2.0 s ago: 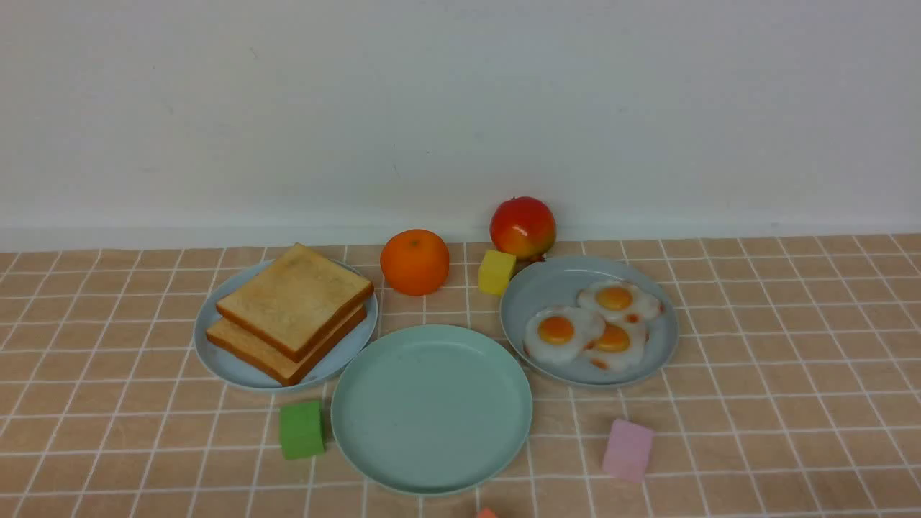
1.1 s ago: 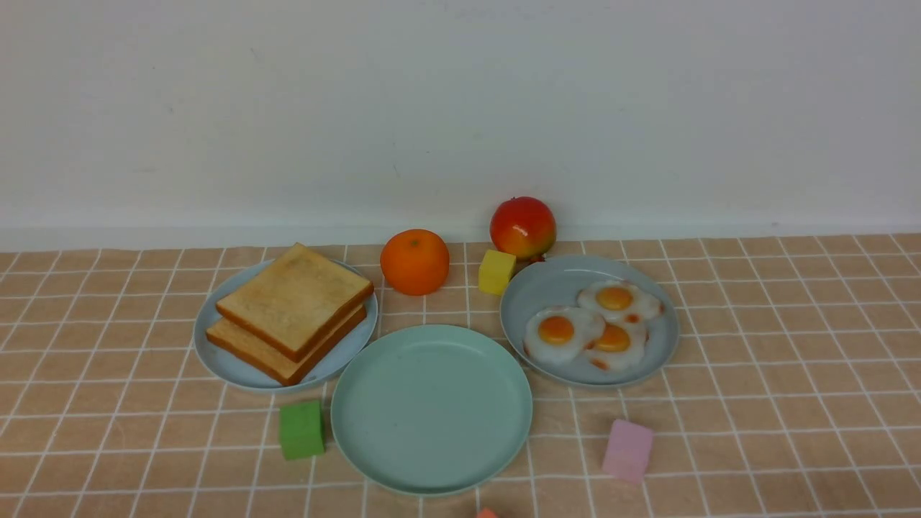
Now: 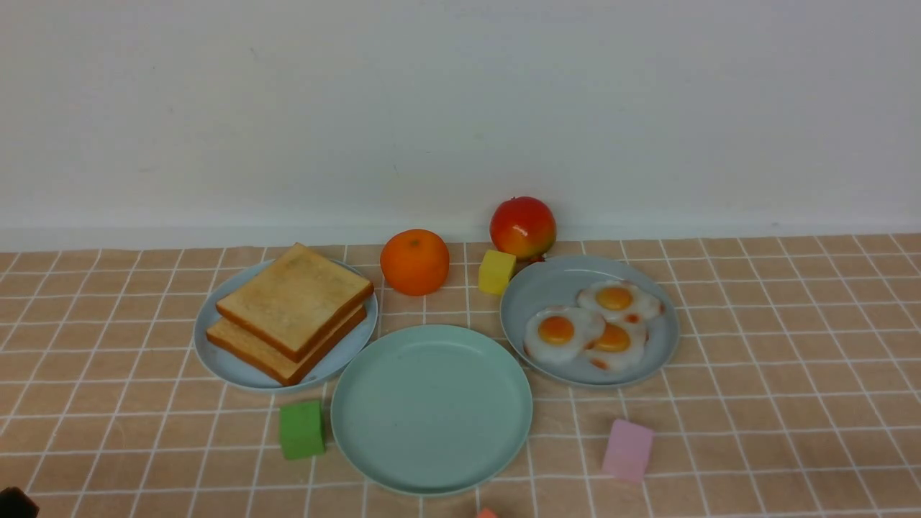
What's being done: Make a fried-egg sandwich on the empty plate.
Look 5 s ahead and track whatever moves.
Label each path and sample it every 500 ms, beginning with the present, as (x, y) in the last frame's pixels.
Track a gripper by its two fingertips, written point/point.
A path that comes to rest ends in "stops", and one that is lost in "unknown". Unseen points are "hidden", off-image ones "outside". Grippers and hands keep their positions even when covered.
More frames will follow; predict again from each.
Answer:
toast slice: (295, 299) (295, 299) (295, 299) (295, 299) (295, 299) (295, 299) (295, 299) (295, 299) (298, 300) (311, 274) (400, 245)
robot's left gripper: outside/(13, 510) outside outside outside (63, 321)/(93, 294) (174, 314)/(205, 300) (198, 264)/(225, 264) (224, 269)/(260, 272) (247, 292)/(268, 294) (242, 218)/(242, 218) (356, 279)/(356, 278)
robot's right gripper: outside outside outside outside outside (709, 455)/(735, 451) (715, 459)/(741, 451) (710, 452)/(735, 444) stops

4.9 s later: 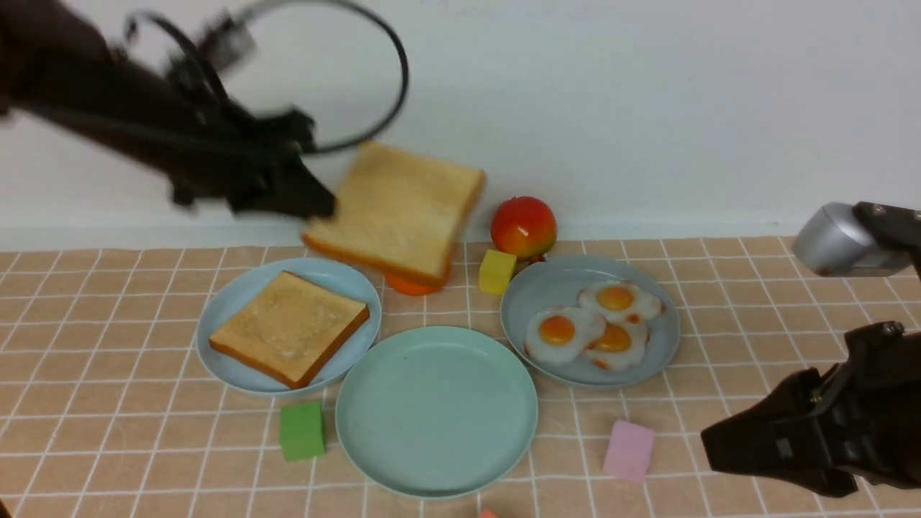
toast slice: (394, 211) (422, 378) (432, 411) stops
robot's left gripper: (334, 220)/(334, 220) (357, 392)/(358, 391) (348, 383)/(371, 359) (359, 243)/(387, 224) (282, 329)/(283, 329) (307, 385)/(307, 385) (312, 386)/(312, 386) (312, 392)/(312, 392) (310, 403)/(310, 403) stops
robot's right gripper: (709, 450)/(734, 443) (708, 440)/(733, 433) (708, 440)/(733, 432) (692, 393)/(719, 390) (650, 285)/(694, 291) (608, 284)/(643, 306) (593, 302)/(630, 318) (572, 326)/(590, 338) (599, 333)/(599, 333) (611, 302)/(612, 302) (593, 295)/(626, 306)

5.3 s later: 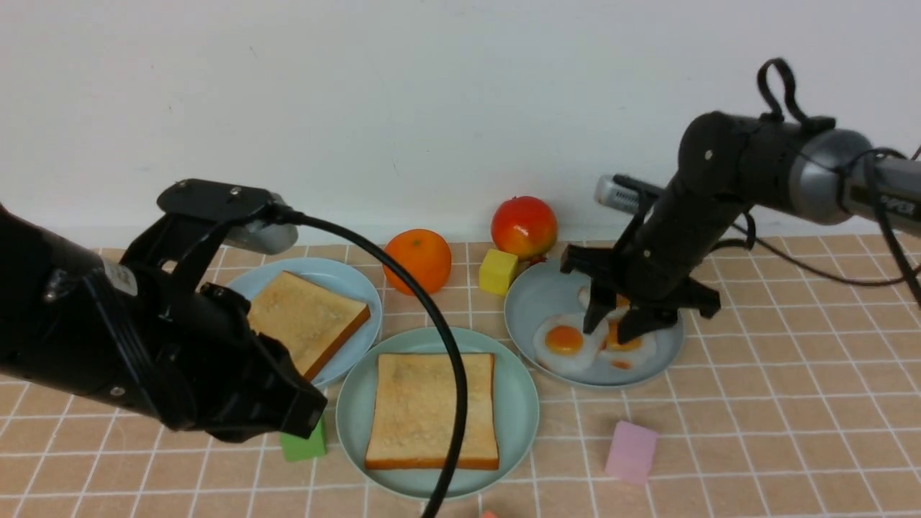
toast slice: (289, 329) (289, 329) (289, 329) (289, 329) (289, 329) (289, 329) (289, 329) (289, 329) (289, 330) (299, 318) (374, 310)
fried egg: (570, 342) (569, 342) (572, 337) (577, 329) (510, 345) (430, 411) stops
robot's left gripper: (310, 410)/(313, 412) (310, 410)/(314, 412) (309, 411)/(314, 413) (309, 411)/(315, 413) (308, 411)/(315, 414) (308, 408)/(317, 412) (261, 319)/(268, 319) (206, 285)/(239, 285) (243, 310)/(271, 314) (247, 287)/(248, 287) (322, 313)/(323, 312)
robot's right gripper: (587, 324)/(619, 334) (586, 327)/(608, 339) (606, 340)/(607, 341) (612, 311)/(614, 312) (485, 318)/(486, 318) (454, 368)/(466, 370) (528, 252)/(559, 246) (579, 347)/(584, 341) (590, 403)/(593, 397) (592, 404)/(596, 397) (599, 409)/(604, 399)

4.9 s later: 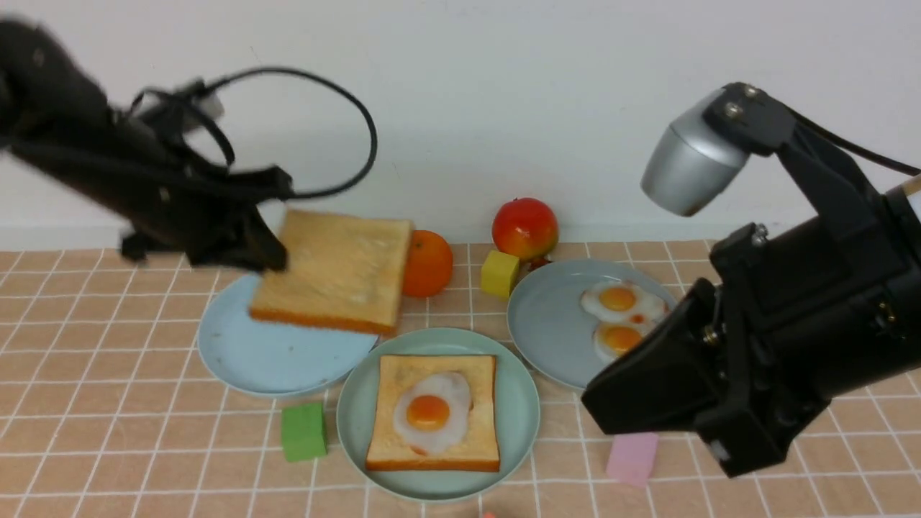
toast slice: (334, 272) (418, 362) (438, 393) stops
robot's left gripper: (281, 264)/(283, 264) (385, 383)/(386, 382) (372, 404)/(392, 394) (341, 342)/(384, 334) (277, 456)/(304, 461) outside (114, 506)/(114, 506) outside outside stops
robot's right gripper: (599, 408)/(604, 399) (600, 412)/(606, 401) (609, 438)/(615, 425) (639, 381)/(652, 373) (832, 486)/(835, 483) outside outside outside outside outside outside

